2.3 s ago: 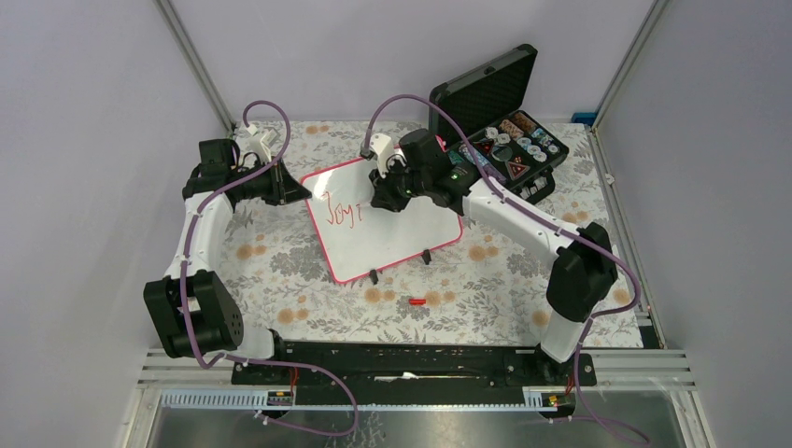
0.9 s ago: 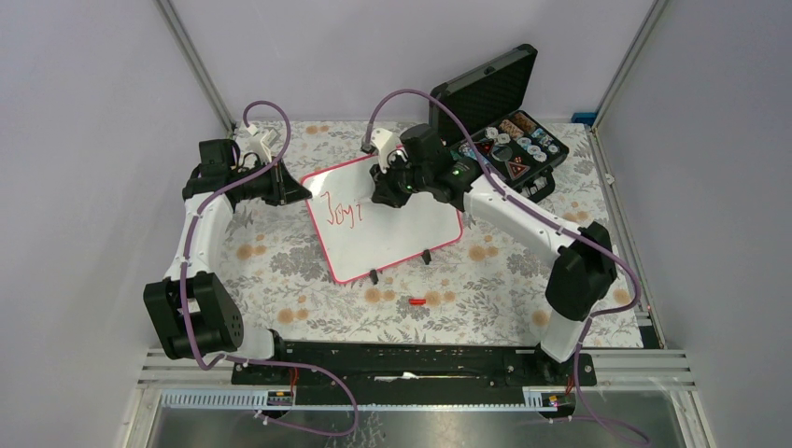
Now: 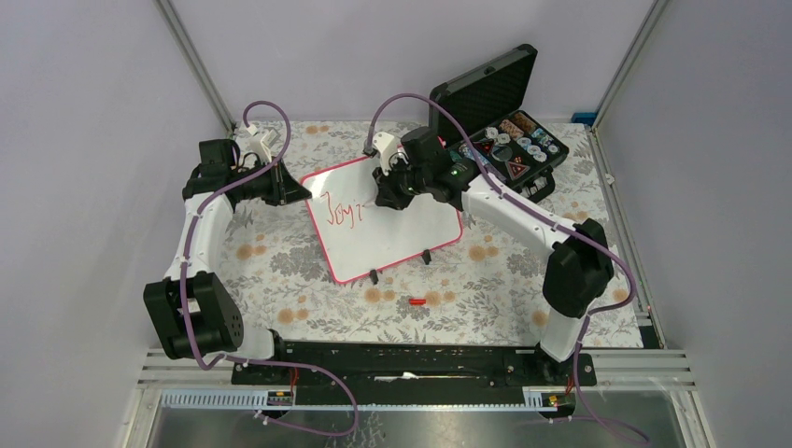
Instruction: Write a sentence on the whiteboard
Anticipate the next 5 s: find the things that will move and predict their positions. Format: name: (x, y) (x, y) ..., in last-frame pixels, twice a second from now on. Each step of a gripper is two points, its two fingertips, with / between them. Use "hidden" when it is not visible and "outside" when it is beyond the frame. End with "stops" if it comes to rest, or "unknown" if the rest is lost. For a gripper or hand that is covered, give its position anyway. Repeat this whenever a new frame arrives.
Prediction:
white marker with red tip: (376, 203) (378, 212) (378, 215) (378, 206) (377, 200) (379, 199) (382, 203) (384, 210) (388, 207) (394, 203) (395, 201)
robot's right gripper: (378, 200)/(379, 199) (379, 212)/(380, 211) (380, 213)/(381, 212) (380, 201)/(381, 199) (379, 198)/(380, 197) (380, 197)/(381, 196) (384, 200)/(385, 199) (385, 209)/(386, 208) (392, 203)/(393, 202) stops

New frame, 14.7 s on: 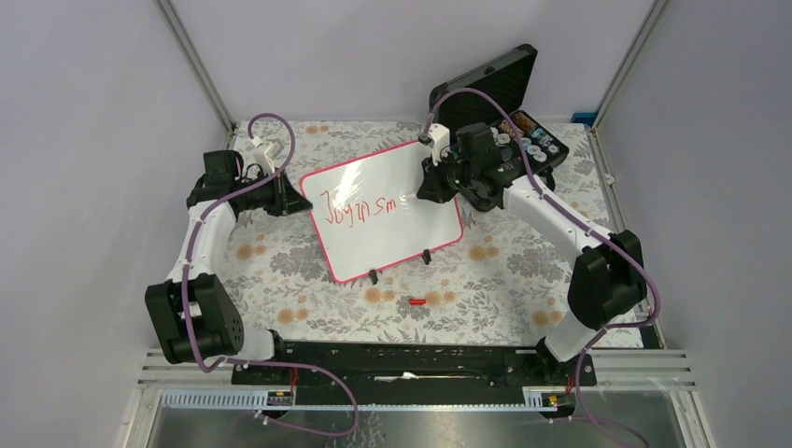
robot's right gripper: (419, 194)/(420, 193) (418, 190)/(419, 189) (415, 190)/(416, 189) (411, 194)/(411, 193) (414, 200)/(415, 199) (417, 197)/(417, 196) (417, 191)/(418, 191) (417, 194)/(418, 193) (419, 201)/(420, 201) (420, 190)/(421, 189) (420, 176)/(421, 175)

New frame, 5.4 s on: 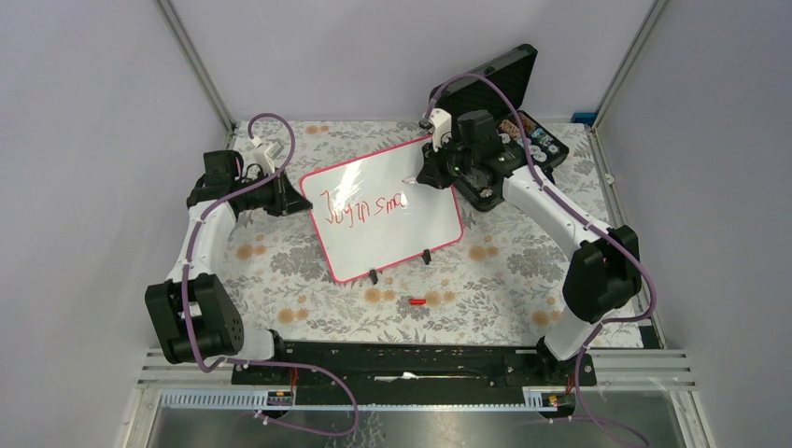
white marker with red tip: (417, 179) (422, 187) (425, 185) (425, 176) (426, 185) (430, 188) (424, 195) (402, 232) (390, 241) (382, 246) (379, 250)
robot's left gripper: (310, 204)/(312, 204) (310, 204)/(312, 204) (310, 204)/(312, 204) (310, 204)/(312, 204) (310, 204)/(312, 204) (310, 204)/(312, 204) (309, 204)/(317, 207) (313, 219)/(321, 221) (316, 220)/(323, 222) stops
robot's right gripper: (419, 178)/(420, 177) (425, 200)/(426, 199) (427, 181)/(428, 180) (426, 175)/(427, 174) (430, 190)/(431, 189) (434, 192)/(435, 191) (423, 194)/(424, 193) (401, 237)/(401, 236) (389, 241)/(389, 240) (379, 242)/(379, 241) (377, 248)/(377, 247)

